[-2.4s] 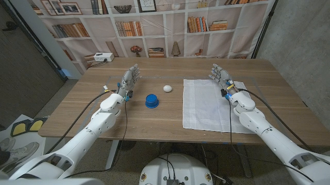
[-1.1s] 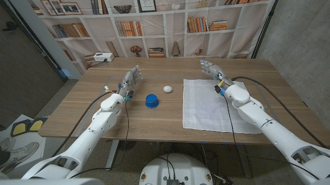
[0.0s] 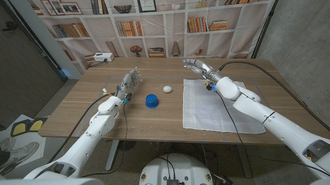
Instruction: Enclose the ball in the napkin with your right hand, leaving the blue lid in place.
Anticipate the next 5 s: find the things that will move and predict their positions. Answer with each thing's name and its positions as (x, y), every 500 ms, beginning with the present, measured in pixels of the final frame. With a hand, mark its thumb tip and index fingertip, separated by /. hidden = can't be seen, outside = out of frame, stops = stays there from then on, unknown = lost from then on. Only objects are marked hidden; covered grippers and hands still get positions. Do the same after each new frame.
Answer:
right robot hand: (184, 66)/(183, 61) (178, 70)/(177, 64) (173, 73)/(171, 66) (170, 77)/(167, 69) (169, 81)/(164, 72) (169, 86)/(163, 75) (168, 89)/(162, 79) (169, 90)/(163, 83) (170, 90)/(163, 83) (170, 89)/(163, 83) (173, 87)/(166, 80)

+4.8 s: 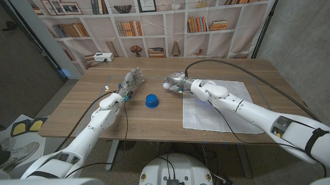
white ball: (167, 86) (175, 80) (183, 76) (193, 76) (204, 78) (212, 83) (217, 90) (222, 95) (221, 95) stops
left robot hand: (134, 73)/(139, 67) (136, 72)/(142, 66) (138, 71)/(144, 66) stops
right robot hand: (170, 89)/(163, 83) (178, 83)/(172, 77) (186, 79)/(180, 72) (196, 80)/(190, 72) (206, 83)/(202, 74) (214, 88)/(210, 79) (219, 95)/(216, 85) (223, 100)/(221, 90) (222, 100)/(220, 91) stops

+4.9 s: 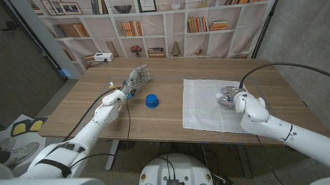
right robot hand: (219, 101)/(220, 91) (222, 94)/(225, 85) (226, 87)/(229, 78) (229, 84)/(233, 75) (231, 84)/(236, 76) (234, 85)/(239, 77) (236, 84)/(242, 79) (237, 83)/(242, 79) (235, 82)/(240, 78) (233, 81)/(237, 76) (231, 80)/(235, 75)

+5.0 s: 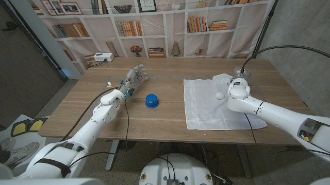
right robot hand: (231, 80)/(235, 75) (229, 81)/(232, 75) (225, 85)/(229, 78) (221, 86)/(224, 80) (217, 88)/(219, 82) (214, 92)/(215, 87) (212, 93)/(209, 92) (211, 94)/(207, 92) (199, 107)/(200, 101) (187, 120)/(193, 110) (193, 119)/(199, 108)

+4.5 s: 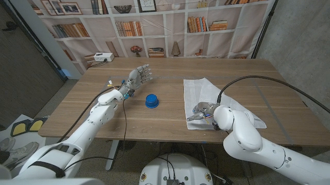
white cloth napkin: (217, 107) (217, 107) (217, 107) (217, 107) (217, 107) (217, 107) (217, 106) (219, 105) (221, 103) (223, 100) (224, 97)
right robot hand: (187, 120)/(193, 110) (193, 119)/(199, 108) (200, 119)/(205, 105) (202, 118)/(205, 106) (202, 118)/(204, 107) (202, 118)/(203, 109) (204, 113)/(204, 105) (207, 105)/(207, 97) (214, 97)/(214, 89) (220, 92)/(220, 84) (225, 88)/(226, 80)

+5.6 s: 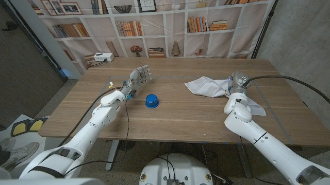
right robot hand: (227, 85)/(230, 77) (227, 84)/(234, 75) (224, 83)/(236, 71) (226, 79)/(236, 67) (230, 81)/(240, 70) (237, 78)/(251, 75) (239, 78)/(255, 72) (241, 79)/(260, 70) (236, 94)/(253, 85) (240, 100)/(253, 95) (244, 104)/(257, 100)

